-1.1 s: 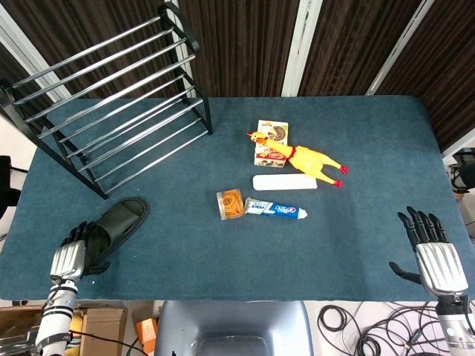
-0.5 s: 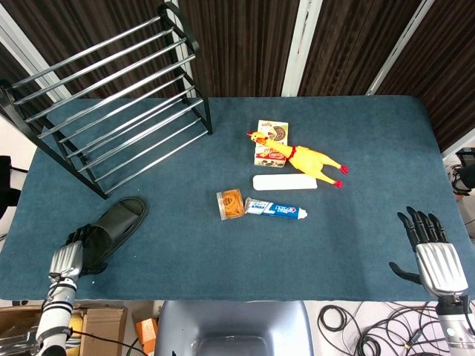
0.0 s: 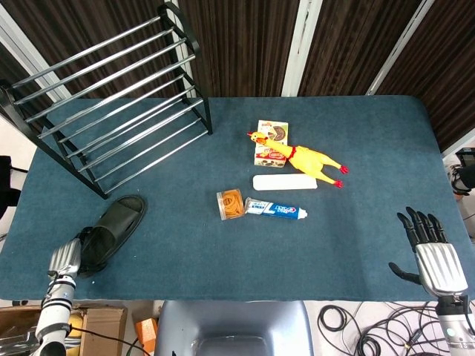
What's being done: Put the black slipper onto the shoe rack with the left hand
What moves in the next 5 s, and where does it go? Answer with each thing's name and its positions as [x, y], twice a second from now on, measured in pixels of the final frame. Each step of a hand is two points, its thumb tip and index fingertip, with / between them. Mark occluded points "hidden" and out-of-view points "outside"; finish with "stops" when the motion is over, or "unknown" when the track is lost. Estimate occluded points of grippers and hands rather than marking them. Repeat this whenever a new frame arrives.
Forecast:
black slipper: [111, 234] [130, 218] [160, 200] [160, 174] [141, 154] [125, 146] [125, 145] [127, 138] [141, 136] [154, 143] [163, 141]
left robot hand: [104, 264]/[95, 228] [127, 251]/[115, 215] [156, 231]/[145, 196] [158, 203]/[143, 170] [144, 182]/[125, 153] [132, 174]/[111, 149] [134, 171]/[112, 147] [138, 165]/[117, 141] [145, 159]/[128, 138] [154, 156]/[137, 139] [168, 156]/[151, 134]
right robot hand: [390, 263]/[398, 214] [388, 264]/[395, 214] [387, 264]/[395, 214] [389, 266]/[397, 215] [391, 267]/[399, 216] [395, 268]/[405, 216] [396, 269]/[406, 217] [399, 269]/[409, 217] [402, 268]/[414, 216] [405, 268]/[419, 215] [405, 269]/[419, 216]

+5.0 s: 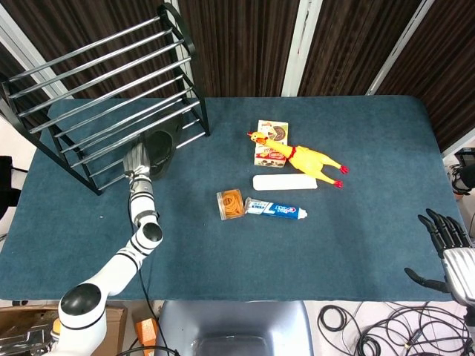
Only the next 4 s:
black slipper: [163, 141] [163, 141] [162, 142] [162, 142] [162, 141] [163, 137] [163, 133] [162, 129] [162, 127]
left robot hand: [168, 156]/[151, 134] [183, 162]/[160, 137] [155, 192]/[137, 160] [153, 199]/[138, 167] [163, 196]/[146, 165] [177, 194]/[161, 163] [185, 188]/[169, 159] [189, 181]/[171, 153] [193, 191]/[180, 161]

